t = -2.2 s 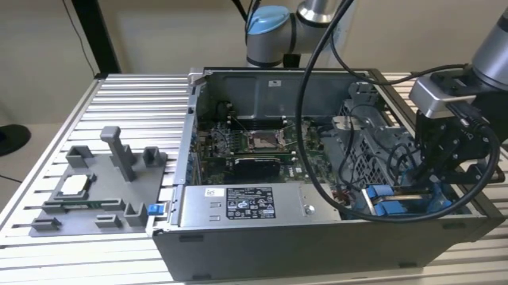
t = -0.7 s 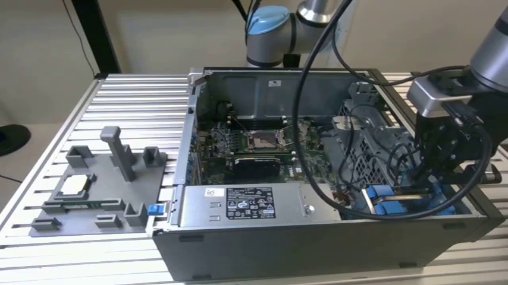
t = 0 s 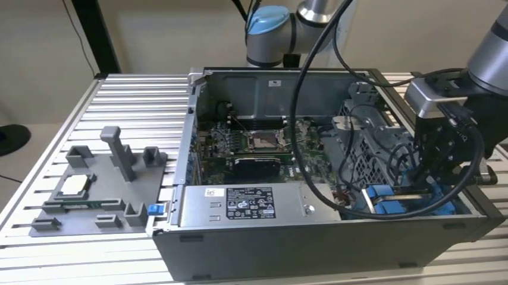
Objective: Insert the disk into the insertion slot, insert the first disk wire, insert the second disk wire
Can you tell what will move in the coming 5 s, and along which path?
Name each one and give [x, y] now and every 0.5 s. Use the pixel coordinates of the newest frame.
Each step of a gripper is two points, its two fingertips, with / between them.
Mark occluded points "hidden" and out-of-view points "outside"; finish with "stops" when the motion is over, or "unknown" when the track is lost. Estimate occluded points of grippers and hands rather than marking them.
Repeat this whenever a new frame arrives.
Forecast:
gripper: [422, 181]/[422, 181] [420, 184]/[420, 184] [419, 185]/[419, 185] [412, 155]/[443, 201] [419, 145]/[452, 191] [424, 138]/[459, 184] [426, 135]/[462, 180] stops

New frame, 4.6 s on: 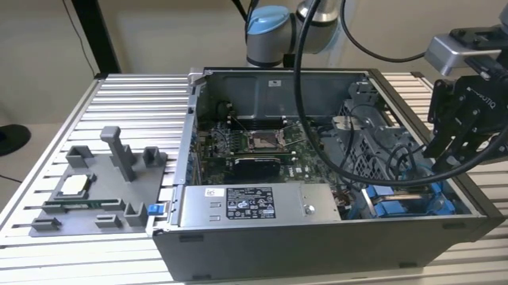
gripper: [427, 134]/[463, 180] [429, 134]/[466, 179] [433, 134]/[471, 179] [434, 134]/[474, 179] [438, 135]/[479, 181] [441, 136]/[484, 182] [441, 136]/[484, 182] [441, 135]/[482, 181] [441, 133]/[481, 181] [440, 133]/[480, 180] [443, 135]/[483, 184]

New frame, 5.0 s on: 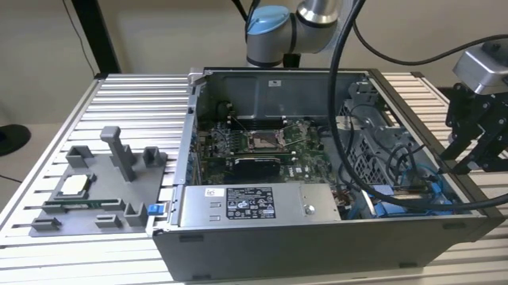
gripper: [443, 135]/[483, 184] [445, 136]/[486, 186] [444, 133]/[482, 184] [444, 136]/[483, 186] [443, 138]/[482, 188] [442, 139]/[481, 190] [441, 140]/[479, 191] [441, 141]/[478, 193] [440, 138]/[474, 190] stops

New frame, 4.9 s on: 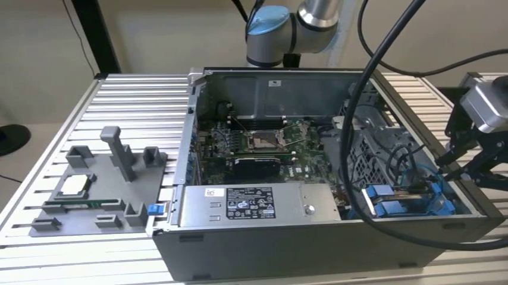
gripper: [441, 140]/[474, 192] [441, 139]/[473, 192] [450, 166]/[450, 166] [450, 167]/[450, 167] [450, 167]/[450, 167] [450, 167]/[450, 167] [442, 138]/[473, 191] stops

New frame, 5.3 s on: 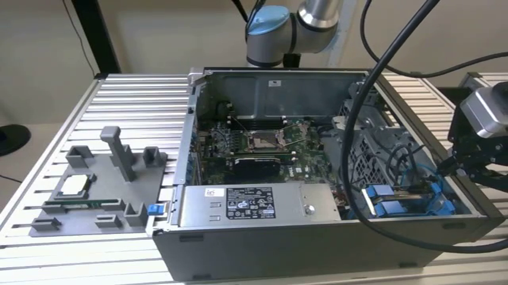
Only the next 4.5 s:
gripper: [449, 168]/[449, 168] [449, 168]/[449, 168] [451, 166]/[451, 166] [452, 163]/[452, 163] [450, 162]/[450, 162] [448, 161]/[448, 161] stops

